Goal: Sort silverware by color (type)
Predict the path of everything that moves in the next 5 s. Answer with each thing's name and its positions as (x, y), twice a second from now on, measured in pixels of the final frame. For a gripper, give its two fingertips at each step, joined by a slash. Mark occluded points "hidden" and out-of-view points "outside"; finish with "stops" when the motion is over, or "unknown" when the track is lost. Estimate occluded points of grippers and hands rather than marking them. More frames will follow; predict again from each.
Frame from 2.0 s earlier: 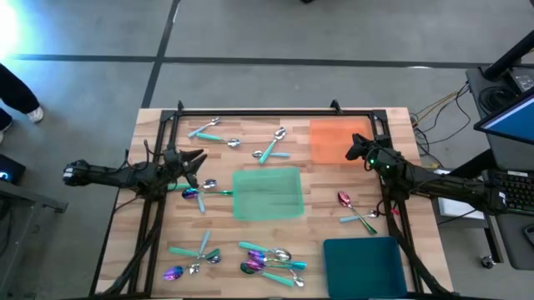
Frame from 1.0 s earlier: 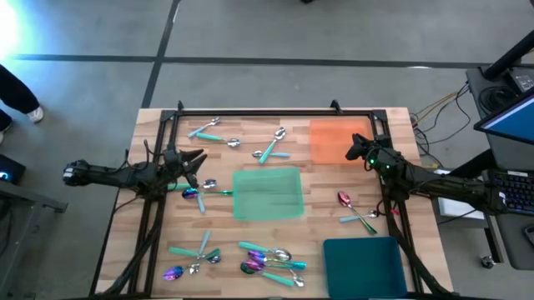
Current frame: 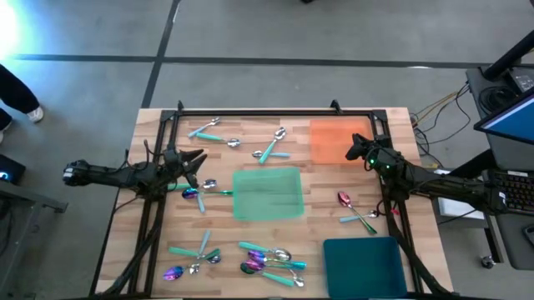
robot's right gripper: (352, 137)/(355, 136) (352, 137)/(355, 136) (350, 137)/(352, 137) (346, 131)/(348, 130) (335, 138)/(337, 137) (335, 157)/(337, 156) (343, 177)/(347, 175) (347, 200)/(353, 197) (351, 207)/(355, 203) (355, 211)/(359, 207) (356, 212)/(357, 209)

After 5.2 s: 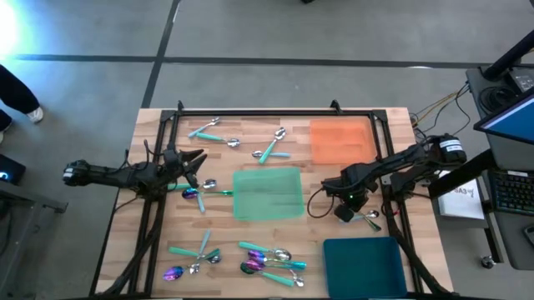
iridescent spoon with pink bowl: (358, 212) (347, 208) (340, 183) (342, 147) (343, 135) (341, 142) stops
robot's left gripper: (205, 151)/(207, 154) (205, 151)/(207, 154) (205, 151)/(207, 154) (205, 151)/(207, 154) (205, 151)/(207, 154) (205, 151)/(207, 154) (205, 151)/(207, 154) (204, 150)/(207, 154) (202, 147)/(204, 151) (214, 151)/(215, 154) (223, 143)/(226, 146)
robot's right gripper: (356, 211)/(356, 211) (344, 206)/(344, 206) (331, 181)/(331, 181) (337, 142)/(337, 142) (342, 129)/(342, 129) (340, 129)/(342, 127) (337, 129)/(341, 125) (333, 134)/(337, 130) (332, 133)/(336, 130) (329, 130)/(332, 127) (328, 129)/(331, 126)

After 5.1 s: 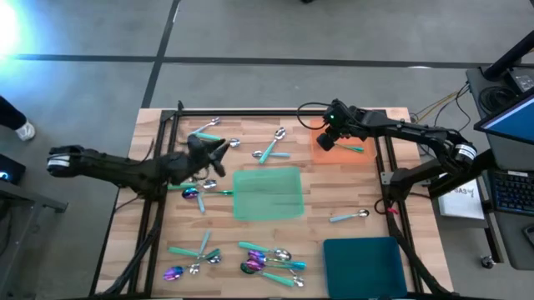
robot's left gripper: (227, 140)/(230, 143) (242, 137)/(245, 139) (258, 143)/(261, 146) (263, 146)/(266, 149) (264, 147)/(267, 150) (270, 143)/(272, 146) (270, 144)/(273, 147) (273, 150)/(276, 153) (270, 149)/(272, 151) (270, 147)/(272, 149) (273, 159)/(274, 161)
robot's right gripper: (328, 129)/(331, 126) (329, 131)/(332, 128) (333, 137)/(336, 134) stops

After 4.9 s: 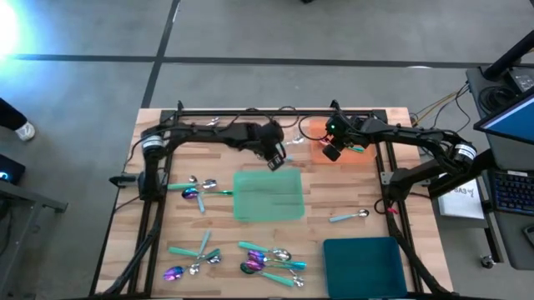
green-handled spoon: (281, 145) (277, 172) (273, 182) (270, 187) (266, 192) (261, 192) (255, 192) (252, 193) (254, 194) (257, 194) (260, 194)
translucent green tray: (269, 195) (269, 195) (266, 195) (263, 195) (259, 195) (254, 194) (249, 194) (246, 193) (250, 194) (254, 195) (259, 195)
iridescent spoon with purple bowl: (206, 193) (206, 193) (205, 193) (203, 193) (201, 193) (198, 191) (194, 190) stops
robot's left gripper: (274, 151)/(276, 154) (265, 178)/(267, 181) (262, 190)/(263, 195) (254, 191)/(255, 196) (231, 192)/(233, 195) (231, 180)/(234, 183) (209, 170)/(214, 173) (214, 185)/(217, 188) (229, 188)/(232, 190) (234, 220)/(236, 223) (240, 223)/(241, 226)

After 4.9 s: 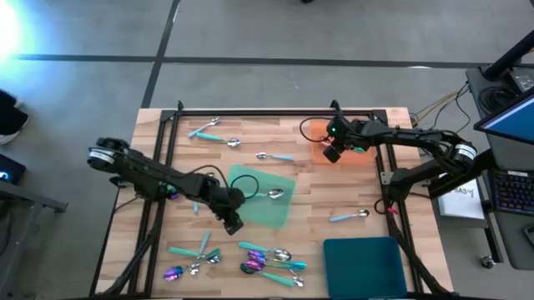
green-handled spoon: (218, 139) (218, 139) (218, 139) (218, 139) (218, 139) (218, 139) (218, 139) (218, 139) (218, 140) (222, 147) (224, 150)
robot's left gripper: (237, 223)/(239, 226) (244, 217)/(245, 220) (225, 175)/(226, 177) (208, 143)/(210, 145) (203, 128)/(207, 131) (198, 125)/(203, 129) (199, 127)/(204, 130) (201, 127)/(206, 130) (203, 131)/(207, 134) (205, 129)/(205, 129) (209, 115)/(210, 115)

